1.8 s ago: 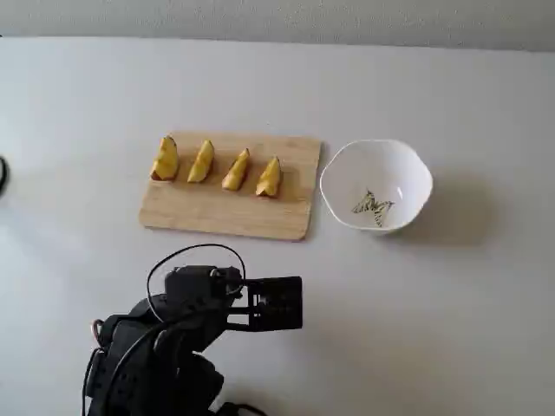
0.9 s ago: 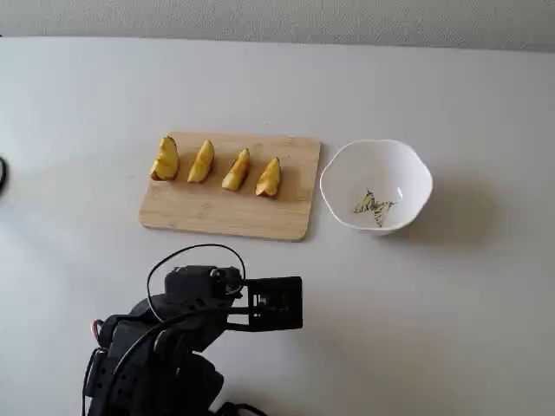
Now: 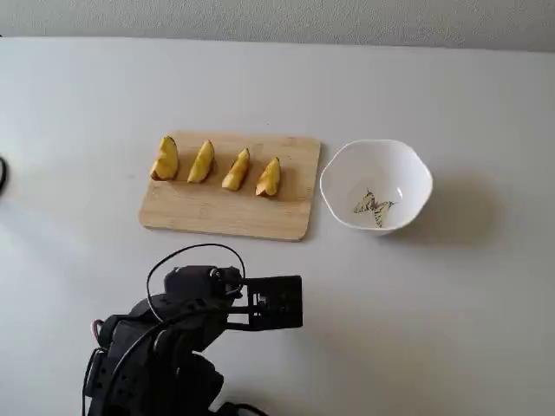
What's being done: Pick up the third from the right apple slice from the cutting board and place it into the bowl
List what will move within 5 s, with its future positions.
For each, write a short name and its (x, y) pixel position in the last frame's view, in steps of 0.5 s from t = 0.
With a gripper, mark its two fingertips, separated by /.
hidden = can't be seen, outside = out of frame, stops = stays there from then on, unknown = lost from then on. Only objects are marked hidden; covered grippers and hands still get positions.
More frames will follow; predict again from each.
yellow apple slice: (201, 162) (201, 162) (201, 162) (201, 162) (202, 162) (206, 164) (211, 165) (203, 142) (269, 110) (361, 115) (388, 140)
gripper: (237, 284)/(237, 284) (228, 282)/(228, 282) (189, 250)/(173, 232) (184, 172)/(162, 152) (203, 156)/(184, 138) (214, 176)/(199, 161) (216, 175)/(211, 170) (210, 164)/(206, 158) (255, 100)/(251, 90) (362, 126)/(361, 114) (383, 155)/(384, 135)

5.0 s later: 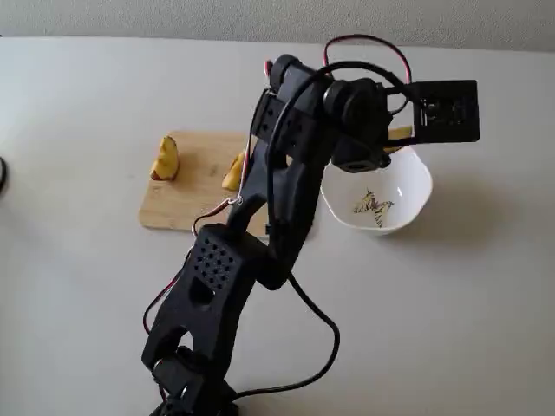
yellow apple slice: (388, 140) (367, 215) stops
gripper: (383, 155)/(384, 135) (370, 139)/(371, 129) (114, 32)/(114, 32) (113, 191)/(113, 191) (225, 250)/(225, 250) (237, 276)/(237, 275) stops

